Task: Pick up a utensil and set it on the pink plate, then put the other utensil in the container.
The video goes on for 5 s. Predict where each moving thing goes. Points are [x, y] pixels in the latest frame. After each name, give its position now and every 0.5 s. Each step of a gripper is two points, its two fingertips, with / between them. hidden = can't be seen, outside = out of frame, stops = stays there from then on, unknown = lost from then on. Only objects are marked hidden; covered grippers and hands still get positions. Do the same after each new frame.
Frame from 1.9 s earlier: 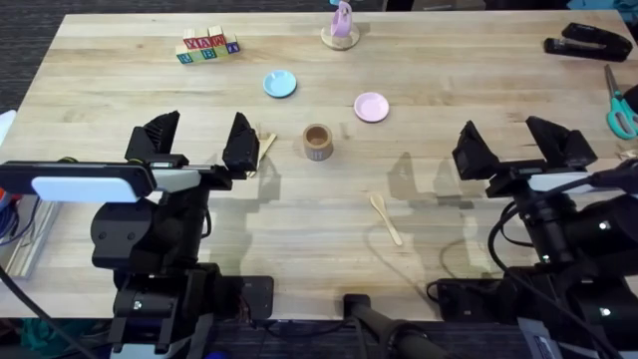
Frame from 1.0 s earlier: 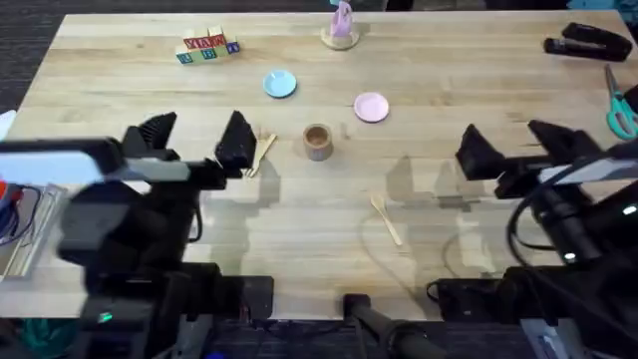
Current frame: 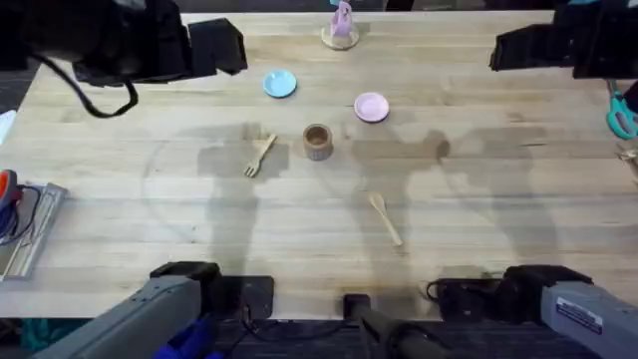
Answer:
wooden fork: [260, 157] [260, 157] [260, 157] [260, 157] [260, 157] [260, 157] [260, 157] [260, 157] [262, 157] [267, 148] [279, 107]
robot's left gripper: [165, 77]/[227, 66] [171, 77]/[232, 66] [178, 76]/[237, 80] [198, 82]/[248, 98] [229, 123]/[269, 138] [237, 139]/[274, 153] [242, 144]/[278, 157] [246, 145]/[277, 158] [264, 149]/[270, 151] [268, 149]/[268, 149] [261, 90]/[261, 90]

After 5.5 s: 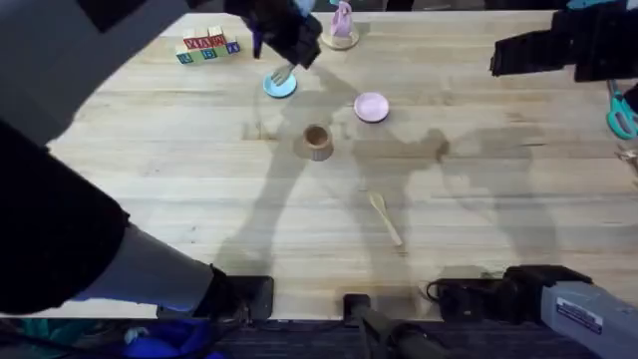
wooden fork: [292, 66] [335, 67] [363, 77] [366, 94] [365, 99] [366, 104] stops
robot's left gripper: [302, 55]/[302, 55] [350, 43]/[350, 43] [382, 62]/[382, 62] [378, 87]/[378, 87] [376, 94]/[376, 94] [375, 92]/[378, 96] [363, 81]/[390, 107] [360, 72]/[388, 99] [340, 53]/[371, 84] [262, 47]/[303, 75] [179, 81]/[234, 102]
robot's right gripper: [498, 62]/[562, 57] [497, 70]/[561, 64] [496, 75]/[560, 68] [496, 75]/[560, 68] [496, 76]/[560, 67] [496, 76]/[560, 67] [496, 76]/[560, 67] [496, 76]/[560, 67] [496, 76]/[560, 67] [496, 76]/[560, 67] [487, 78]/[550, 67]

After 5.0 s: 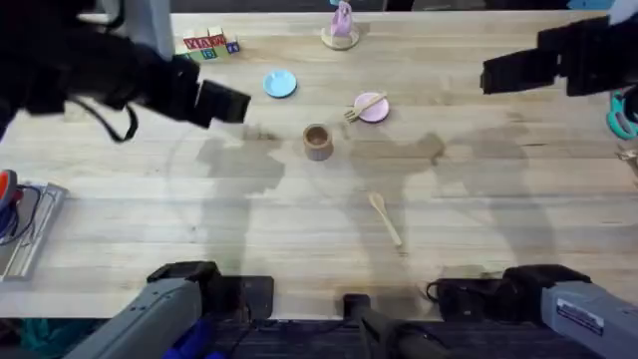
wooden spoon: [386, 218] [386, 218] [386, 218] [386, 218] [386, 218] [386, 218] [386, 218] [386, 218] [385, 218] [383, 207] [380, 163]
robot's left gripper: [179, 81]/[234, 102] [142, 102]/[201, 113] stops
robot's right gripper: [487, 78]/[550, 67] [447, 112]/[504, 98] [434, 123]/[489, 108] [390, 169]/[441, 152] [383, 191]/[432, 177] [371, 206]/[417, 192] [363, 214]/[408, 202] [367, 223]/[410, 212] [381, 216]/[396, 212] [386, 212]/[387, 212] [386, 188]/[386, 188]

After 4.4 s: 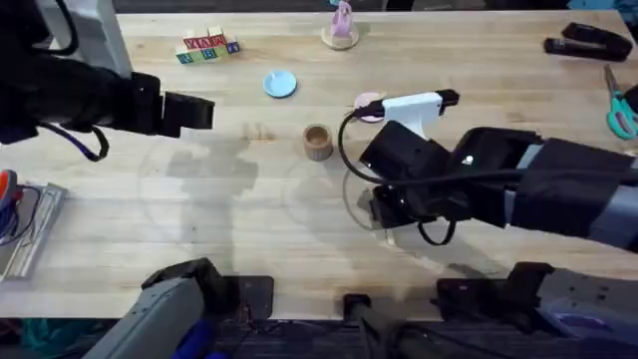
wooden spoon: [384, 215] [381, 172] [378, 116] [364, 61] [337, 42] [320, 37] [310, 59] [302, 82] [303, 97] [305, 101] [305, 102]
robot's left gripper: [139, 103]/[198, 113] [139, 103]/[198, 113] [139, 103]/[198, 113] [139, 103]/[198, 113] [139, 104]/[198, 113] [139, 104]/[198, 114] [139, 104]/[198, 114] [139, 104]/[198, 114] [139, 104]/[198, 114] [147, 97]/[203, 115] [204, 85]/[231, 124]
robot's right gripper: [386, 212]/[387, 212] [391, 206]/[391, 206] [381, 110]/[381, 110] [370, 44]/[370, 44] [329, 35]/[329, 35] [324, 36]/[324, 35] [310, 57]/[310, 57] [298, 83]/[299, 83] [303, 100]/[303, 100] stops

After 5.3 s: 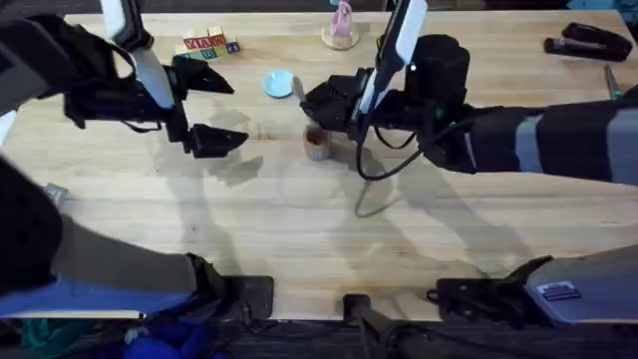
wooden spoon: [305, 103] [305, 101] [308, 109] [311, 118] [312, 121] [311, 123] [308, 127] stops
robot's left gripper: [233, 92]/[247, 131] [247, 100]/[256, 138] [255, 104]/[262, 142] [256, 107]/[263, 144] [256, 107]/[263, 144] [256, 107]/[263, 144] [256, 107]/[263, 144] [256, 107]/[263, 144] [238, 78]/[244, 107] [206, 47]/[224, 64] [178, 25]/[212, 50]
robot's right gripper: [304, 102]/[304, 101] [303, 98]/[303, 98] [305, 105]/[305, 105] [308, 113]/[308, 113] [309, 120]/[309, 119] [309, 120]/[309, 120] [302, 142]/[317, 101] [304, 141]/[321, 100] [332, 142]/[356, 99] [387, 88]/[426, 54] [427, 79]/[470, 55]

